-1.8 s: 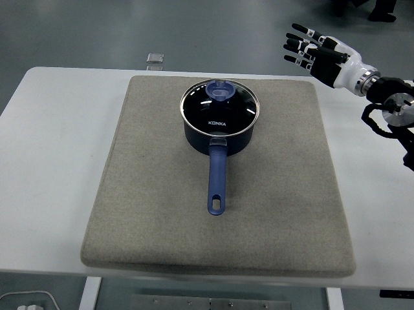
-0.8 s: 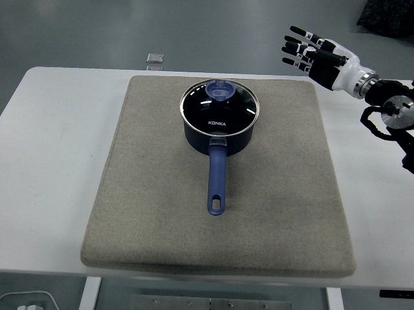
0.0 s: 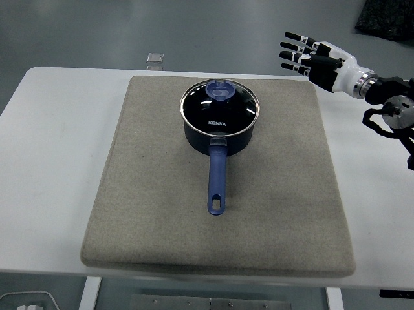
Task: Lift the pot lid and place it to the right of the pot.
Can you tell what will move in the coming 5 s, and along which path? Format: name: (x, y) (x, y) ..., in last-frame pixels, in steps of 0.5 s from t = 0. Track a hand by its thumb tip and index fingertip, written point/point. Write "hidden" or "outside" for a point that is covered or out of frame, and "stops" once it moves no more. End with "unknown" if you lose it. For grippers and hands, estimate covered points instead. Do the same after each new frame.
white and black robot hand: (280, 55)/(285, 34) (260, 61)/(260, 30) (239, 86)/(231, 46) (244, 94)/(218, 58) (236, 103)/(206, 68) (234, 105)/(203, 74) (235, 104)/(206, 78) (235, 104)/(207, 79) (233, 105)/(206, 81) stops

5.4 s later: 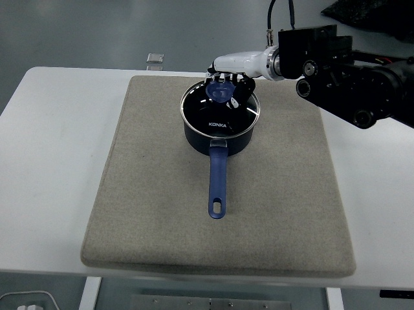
glass pot lid with blue knob: (220, 108) (221, 107) (234, 96) (270, 87) (292, 94) (297, 108) (296, 114) (297, 120) stops
white and black robot hand: (230, 106)/(206, 84) (231, 105)/(207, 83) (244, 93)/(221, 70) (278, 83)/(258, 61) (299, 90)/(282, 70) (306, 105)/(290, 85) (304, 112)/(289, 91) (306, 118)/(291, 93) (303, 111)/(288, 77) (280, 86)/(276, 50) (272, 55)/(277, 28)

